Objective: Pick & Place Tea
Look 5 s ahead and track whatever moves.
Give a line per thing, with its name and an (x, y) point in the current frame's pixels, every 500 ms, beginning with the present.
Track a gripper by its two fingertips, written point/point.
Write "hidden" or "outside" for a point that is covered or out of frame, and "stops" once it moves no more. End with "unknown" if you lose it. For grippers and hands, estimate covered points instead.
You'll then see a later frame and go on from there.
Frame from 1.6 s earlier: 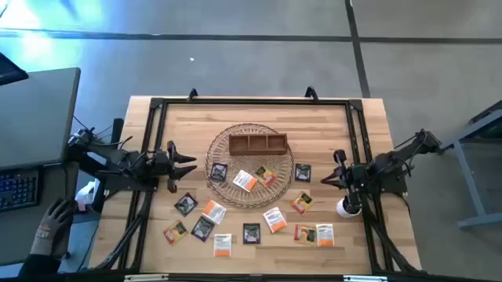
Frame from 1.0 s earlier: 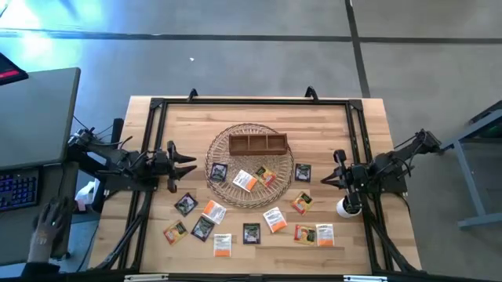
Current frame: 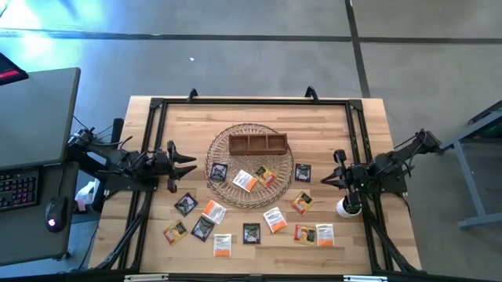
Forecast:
robot's right gripper: (321, 182)/(321, 182) (321, 182)/(321, 182) (321, 182)/(321, 182) (321, 182)/(321, 182) (321, 182)/(321, 182) (321, 182)/(321, 182) (321, 182)/(321, 181) (321, 181)/(321, 180) (324, 177)/(324, 176) (324, 161)/(324, 160) (322, 155)/(323, 151)

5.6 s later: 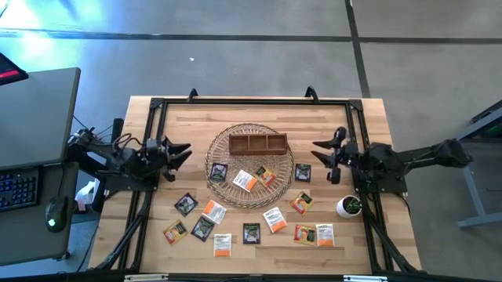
black tea packet: (219, 172) (219, 172) (219, 172) (220, 172) (220, 172) (222, 172) (226, 172) (231, 174) (232, 177) (233, 179) (237, 175)
white and orange tea packet: (245, 180) (245, 180) (245, 180) (245, 180) (246, 180) (247, 179) (250, 179) (254, 179) (256, 181) (258, 183) (259, 184)
yellow and red tea packet: (265, 176) (265, 176) (265, 176) (265, 176) (266, 175) (268, 175) (270, 174) (273, 173) stops
robot's left gripper: (190, 145)/(191, 152) (185, 135)/(186, 146) (206, 148)/(211, 156) (214, 157)/(218, 164) (218, 161)/(222, 169) (219, 167)/(220, 169) (224, 167)/(224, 168) (229, 167)/(229, 167) (231, 162)/(233, 170) (231, 169)/(233, 175) (232, 176)/(232, 177)
robot's right gripper: (310, 152)/(311, 144) (292, 158)/(292, 150) (286, 162)/(287, 155) (285, 168)/(285, 161) stops

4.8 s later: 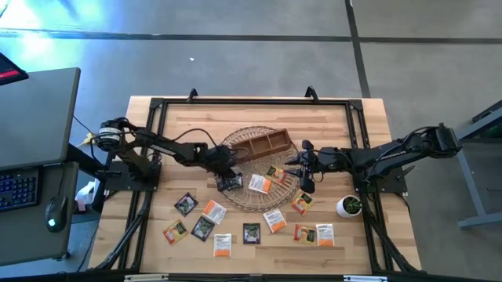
black tea packet: (234, 181) (241, 167) (247, 154) (244, 148) (246, 147) (256, 148) (267, 154) (267, 154) (267, 154) (268, 154) (269, 158)
robot's left gripper: (232, 178)/(232, 179) (239, 171)/(239, 171) (245, 143)/(245, 143) (240, 135)/(240, 135) (241, 136)/(241, 136) (258, 144)/(258, 144) (265, 148)/(265, 148) (265, 148)/(265, 148) (264, 147)/(264, 147) (265, 148)/(265, 148) (259, 148)/(263, 155)
robot's right gripper: (284, 171)/(284, 164) (284, 171)/(284, 164) (284, 171)/(284, 164) (284, 171)/(284, 164) (283, 170)/(284, 163) (282, 155)/(284, 149) (280, 158)/(282, 153) (278, 155)/(279, 151) (273, 157)/(274, 153) stops

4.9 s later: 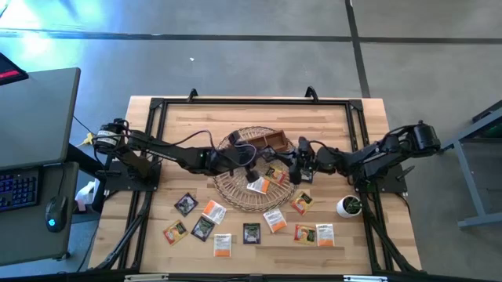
black tea packet: (268, 154) (270, 169) (271, 176) (271, 176) (269, 174) (267, 172) (259, 169) (239, 165) (232, 160) (250, 159) (255, 158)
robot's left gripper: (261, 147)/(264, 153) (268, 165)/(268, 174) (270, 170)/(270, 179) (277, 168)/(277, 176) (272, 176)/(272, 177) (272, 176)/(272, 176) (257, 166)/(257, 166) (224, 158)/(224, 158) (228, 158)/(228, 158) (253, 159)/(253, 159) (253, 158)/(253, 158)
robot's right gripper: (274, 155)/(274, 155) (276, 175)/(276, 175) (276, 175)/(276, 175) (276, 176)/(276, 176) (276, 176)/(276, 176) (276, 175)/(275, 171) (276, 175)/(275, 169) (276, 176)/(275, 169) (274, 168)/(273, 162) (261, 161)/(262, 154) (261, 159)/(261, 156)

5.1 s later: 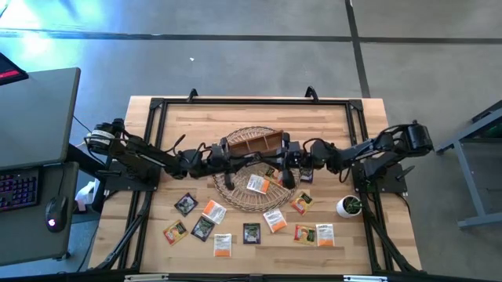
black tea packet: (255, 158) (255, 162) (256, 174) (260, 181) (260, 181) (260, 181) (260, 180) (257, 172) (250, 154) (242, 140) (234, 141)
robot's left gripper: (253, 158)/(253, 158) (252, 154)/(254, 160) (251, 163)/(253, 172) (258, 170)/(259, 180) (258, 170)/(259, 179) (262, 171)/(264, 181) (263, 176)/(264, 179) (263, 173)/(263, 174) (243, 146)/(243, 146) (241, 130)/(241, 130) (235, 137)/(235, 137)
robot's right gripper: (261, 159)/(261, 158) (261, 160)/(261, 160) (265, 176)/(265, 176) (266, 179)/(266, 179) (266, 179)/(266, 179) (266, 179)/(266, 179) (266, 179)/(266, 179) (266, 179)/(265, 176) (272, 172)/(272, 167) stops

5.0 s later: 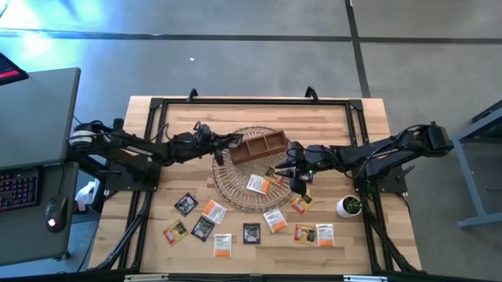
black tea packet: (234, 141) (243, 143) (242, 144) (240, 148) stops
robot's left gripper: (235, 137)/(235, 137) (244, 138)/(244, 138) (242, 138)/(242, 138) (240, 135)/(243, 138) (243, 137)/(246, 140) (259, 175)/(258, 181) (244, 188)/(245, 194) (204, 185)/(206, 191) (184, 194)/(184, 199) (185, 194)/(186, 199) (178, 201)/(181, 205)

